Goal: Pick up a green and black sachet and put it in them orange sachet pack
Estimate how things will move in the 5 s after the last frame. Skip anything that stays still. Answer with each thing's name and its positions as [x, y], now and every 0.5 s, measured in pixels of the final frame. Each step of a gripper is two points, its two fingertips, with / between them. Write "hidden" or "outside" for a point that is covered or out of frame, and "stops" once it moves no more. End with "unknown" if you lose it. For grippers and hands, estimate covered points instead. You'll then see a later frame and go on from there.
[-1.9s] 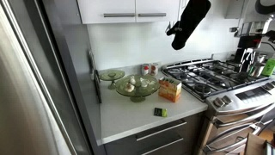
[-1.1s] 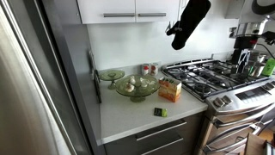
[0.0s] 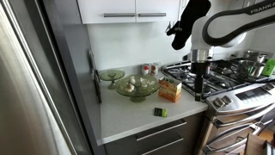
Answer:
gripper: [198, 96]/[198, 101] [179, 98]/[180, 106] [170, 102]/[170, 111] [166, 105]/[166, 114] [165, 107]/[165, 116] [163, 108]/[163, 116] [161, 109]/[161, 112] [163, 109]/[163, 109] [169, 104]/[169, 105] [172, 104]/[173, 109] [170, 104]/[176, 114]

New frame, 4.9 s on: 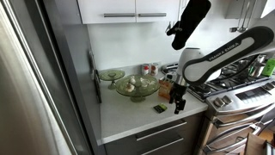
green and black sachet: [160, 108] [160, 108] [160, 108] [160, 108] [160, 107] [162, 105] [169, 102] [172, 98] [174, 94] [176, 87] [176, 82]
gripper: [171, 104]/[176, 113] [167, 105]/[174, 114] [163, 104]/[170, 112] [164, 106]/[169, 111] [166, 109]/[166, 109] [167, 106]/[167, 106] [176, 99]/[176, 99] [179, 96]/[179, 96] [180, 91]/[180, 91] [182, 81]/[182, 81] [181, 75]/[181, 75]

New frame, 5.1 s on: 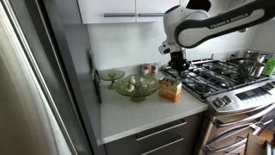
green and black sachet: [176, 81] [178, 78] [180, 77] [181, 79] [179, 81] [178, 82] [177, 83] stops
gripper: [181, 75]/[181, 75] [181, 72]/[181, 72] [185, 70]/[185, 70] [186, 73]/[186, 73] [185, 73]/[185, 73] [181, 76]/[181, 76] [180, 77]/[180, 77] [179, 79]/[179, 80] [178, 79]/[180, 80] [175, 69]/[183, 73] [181, 61]/[188, 68]

